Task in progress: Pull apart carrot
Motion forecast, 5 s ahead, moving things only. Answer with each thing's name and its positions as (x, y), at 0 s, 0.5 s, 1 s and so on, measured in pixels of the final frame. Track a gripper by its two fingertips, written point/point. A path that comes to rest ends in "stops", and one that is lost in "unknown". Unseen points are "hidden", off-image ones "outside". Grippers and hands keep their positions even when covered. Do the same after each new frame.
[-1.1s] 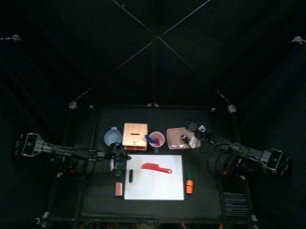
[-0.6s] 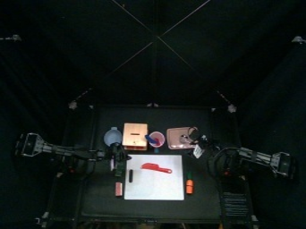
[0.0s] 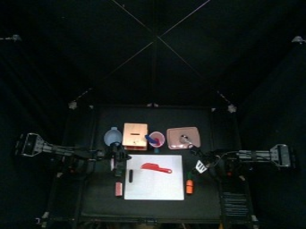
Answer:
orange toy carrot: (189, 184) (189, 184) (189, 184) (189, 184) (189, 184) (186, 183) (181, 180) (176, 178) (166, 174) (157, 172) (154, 173)
robot's left gripper: (131, 158)/(131, 158) (131, 158)/(131, 158) (131, 159)/(131, 159) (130, 159)/(130, 159) (130, 160)/(130, 160) (129, 160)/(129, 160) (129, 160)/(129, 160) (130, 163)/(130, 163) (133, 163)/(130, 174) (141, 165)/(139, 177) (149, 166)/(146, 177)
robot's right gripper: (190, 174)/(194, 168) (186, 175)/(193, 169) (185, 184)/(193, 179) (184, 190)/(193, 186) (182, 192)/(192, 188) (183, 192)/(193, 189) (185, 192)/(192, 189) (178, 188)/(184, 183) (166, 183)/(170, 176) (159, 180)/(162, 172) (157, 181)/(160, 173)

